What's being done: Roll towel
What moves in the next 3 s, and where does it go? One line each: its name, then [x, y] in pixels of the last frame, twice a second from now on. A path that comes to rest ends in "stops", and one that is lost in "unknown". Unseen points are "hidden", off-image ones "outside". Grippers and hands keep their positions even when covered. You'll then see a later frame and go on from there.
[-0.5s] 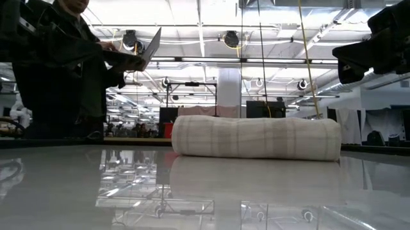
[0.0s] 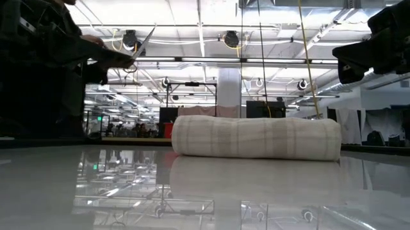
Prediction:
open laptop: [125, 52] [94, 44] [76, 38] hidden hidden hidden hidden

